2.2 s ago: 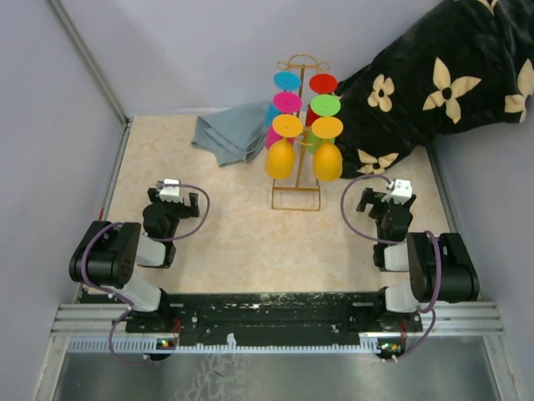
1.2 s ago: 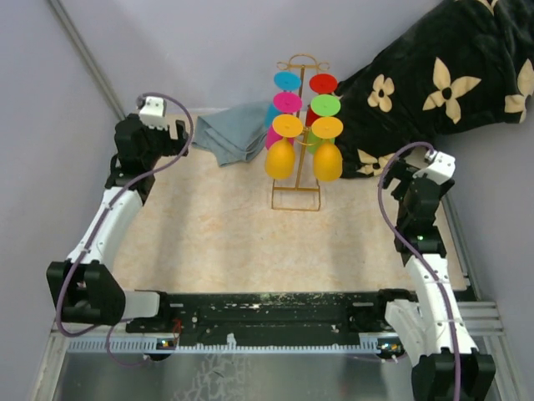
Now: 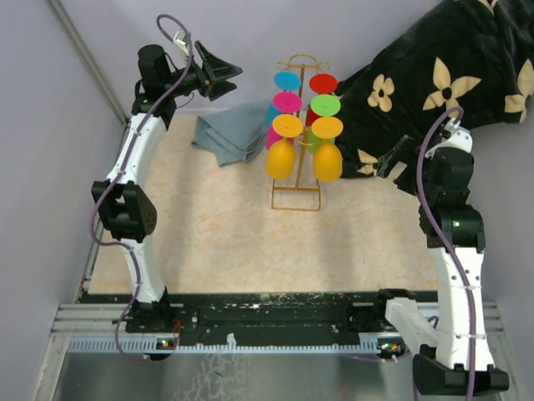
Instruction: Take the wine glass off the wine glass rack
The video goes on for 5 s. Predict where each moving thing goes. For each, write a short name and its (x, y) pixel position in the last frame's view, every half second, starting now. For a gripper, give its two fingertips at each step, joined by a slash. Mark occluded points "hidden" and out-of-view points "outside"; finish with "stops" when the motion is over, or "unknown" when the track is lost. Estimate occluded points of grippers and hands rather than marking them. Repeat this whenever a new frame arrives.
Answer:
robot's left gripper: (237, 85)/(241, 70) (259, 84)/(264, 67) (268, 87)/(274, 72) (274, 87)/(280, 74) (274, 87)/(279, 76) (275, 87)/(279, 79) (277, 86)/(280, 80) (278, 84)/(280, 80) (278, 83)/(278, 83) (273, 81)/(273, 81) (271, 80)/(271, 80)
robot's right gripper: (382, 159)/(413, 173) (384, 166)/(415, 183) (385, 169)/(416, 186) (385, 173)/(417, 190) (386, 174)/(417, 190) (385, 175)/(417, 192) (386, 175)/(417, 192) (386, 176)/(417, 192) (386, 177)/(417, 194) stops

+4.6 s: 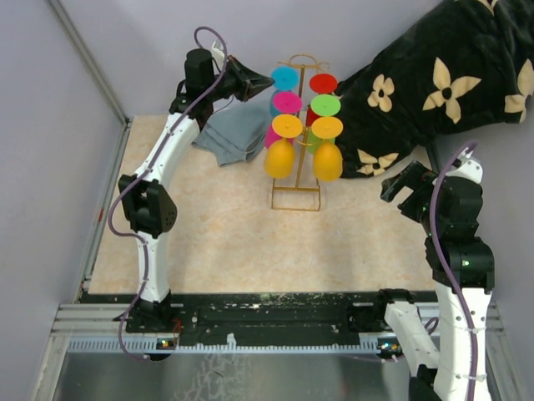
blue wine glass: (284, 97) (281, 97) (280, 99) (279, 99) (271, 96) (242, 89) (214, 82) (192, 71) (236, 93) (286, 147) (324, 188)
robot's left gripper: (272, 81)/(272, 81) (271, 80)/(271, 80) (268, 77)/(268, 77) (268, 82)/(268, 82) (263, 79)/(263, 79) (248, 75)/(248, 75) (207, 71)/(207, 71) (193, 80)/(193, 80) (233, 130)/(233, 130) (277, 193)/(277, 193) (293, 224)/(293, 224)
robot's right gripper: (386, 181)/(416, 198) (385, 180)/(416, 197) (384, 180)/(415, 196) (383, 180)/(414, 197) (383, 182)/(413, 198) (383, 181)/(413, 198) (383, 148)/(415, 163) (364, 107)/(393, 118) (359, 94)/(387, 102) (360, 99)/(389, 106) (354, 134)/(381, 138)

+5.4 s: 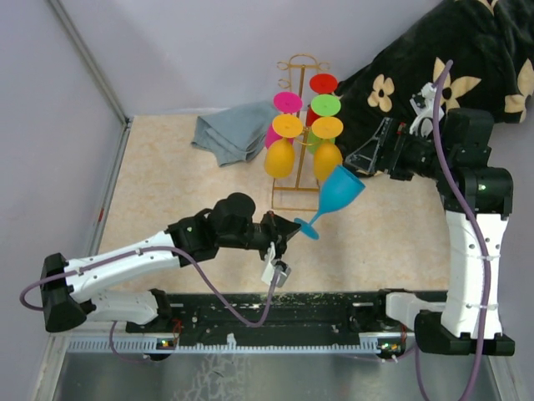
blue wine glass: (335, 197) (342, 205) (350, 209) (350, 188) (346, 135) (292, 107) (233, 120) (223, 156) (221, 171) (219, 181) (219, 183)
robot's left gripper: (301, 229)/(301, 229) (308, 235)/(308, 235) (314, 233)/(314, 233) (319, 211)/(316, 218) (265, 117)/(285, 142) (153, 113)/(187, 122) (120, 167)/(153, 161) (122, 180)/(152, 169) (125, 183)/(153, 171) stops
robot's right gripper: (347, 159)/(372, 164) (343, 180)/(367, 185) (341, 192)/(360, 195) (350, 186)/(350, 186) (355, 133)/(356, 133) (281, 63)/(281, 63) (224, 110)/(224, 110) (210, 152)/(211, 152) (206, 169)/(207, 168) (205, 180)/(206, 180) (201, 184)/(212, 177)

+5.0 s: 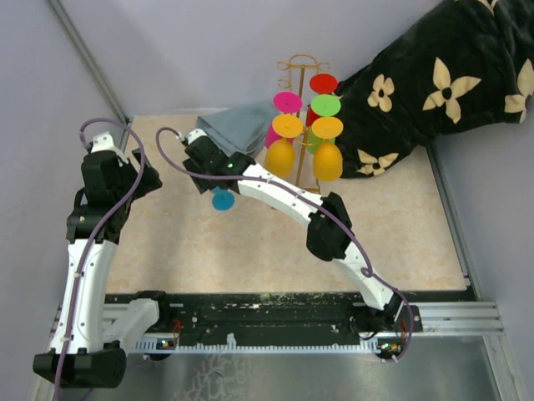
robot's left gripper: (128, 184)/(155, 172) (124, 166)/(154, 155) (190, 81)/(208, 69) (258, 96)/(266, 83) (268, 109)/(273, 99) (272, 109)/(276, 100) (272, 107)/(275, 101) (275, 104)/(278, 99) stops
robot's right gripper: (200, 184)/(212, 176) (191, 139)/(219, 127) (350, 78)/(390, 88) (384, 133)/(423, 148) (377, 144)/(416, 158) (375, 146)/(413, 160) (372, 147)/(411, 160) stops

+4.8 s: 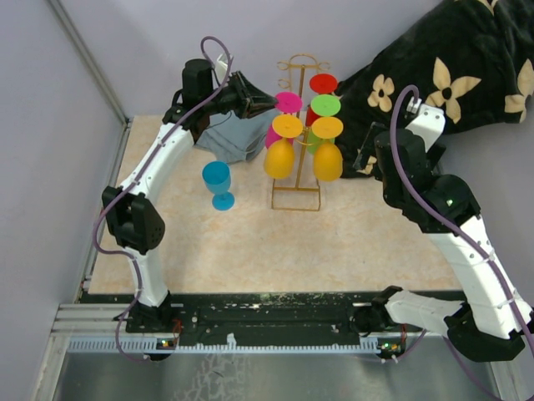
pink wine glass: (283, 124) (285, 119) (280, 119) (277, 120) (277, 117) (276, 116) (264, 110) (247, 101) (210, 92) (185, 92) (235, 138)
robot's left gripper: (276, 104)/(278, 101) (277, 103)/(277, 103) (272, 99)/(272, 99) (268, 99)/(268, 99) (267, 95)/(267, 95) (265, 93)/(265, 93) (263, 95)/(263, 95) (239, 83)/(239, 83) (205, 77)/(205, 77) (192, 123)/(192, 123) (224, 174)/(224, 174)
robot's right gripper: (370, 150)/(408, 163) (370, 150)/(409, 164) (369, 152)/(408, 165) (367, 152)/(406, 165) (365, 154)/(403, 166) (365, 155)/(403, 168) (365, 155)/(403, 168) (365, 155)/(404, 167) (331, 116)/(370, 121) (310, 97)/(349, 98) (311, 93)/(351, 93)

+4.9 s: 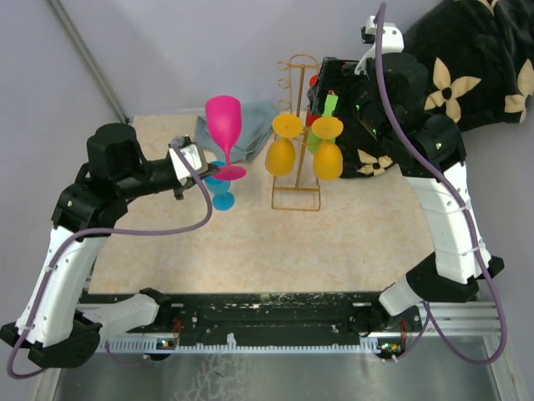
blue wine glass: (219, 183) (219, 183) (219, 183) (219, 183) (219, 183) (219, 183) (219, 183) (219, 183) (219, 183) (231, 184) (235, 185)
pink wine glass: (224, 133) (298, 174) (325, 196) (340, 205) (340, 203) (328, 172) (284, 98) (226, 99) (184, 134) (189, 160) (191, 173)
robot's left gripper: (220, 170)/(220, 170) (270, 213)/(270, 213) (295, 244)/(295, 244) (308, 235)/(308, 235) (308, 233)/(308, 233) (315, 171)/(318, 192) (179, 74)/(215, 94) (89, 133)/(134, 137) (91, 146)/(134, 147) (51, 137)/(99, 127) (50, 135)/(97, 125)
robot's right gripper: (311, 91)/(351, 92) (330, 102)/(371, 103) (334, 152)/(371, 151) (324, 181)/(357, 177) (328, 196)/(340, 194) (340, 163)/(340, 163) (304, 94)/(304, 94) (216, 97)/(217, 97) (178, 133)/(178, 132) (183, 169)/(184, 169) (178, 177)/(179, 177)

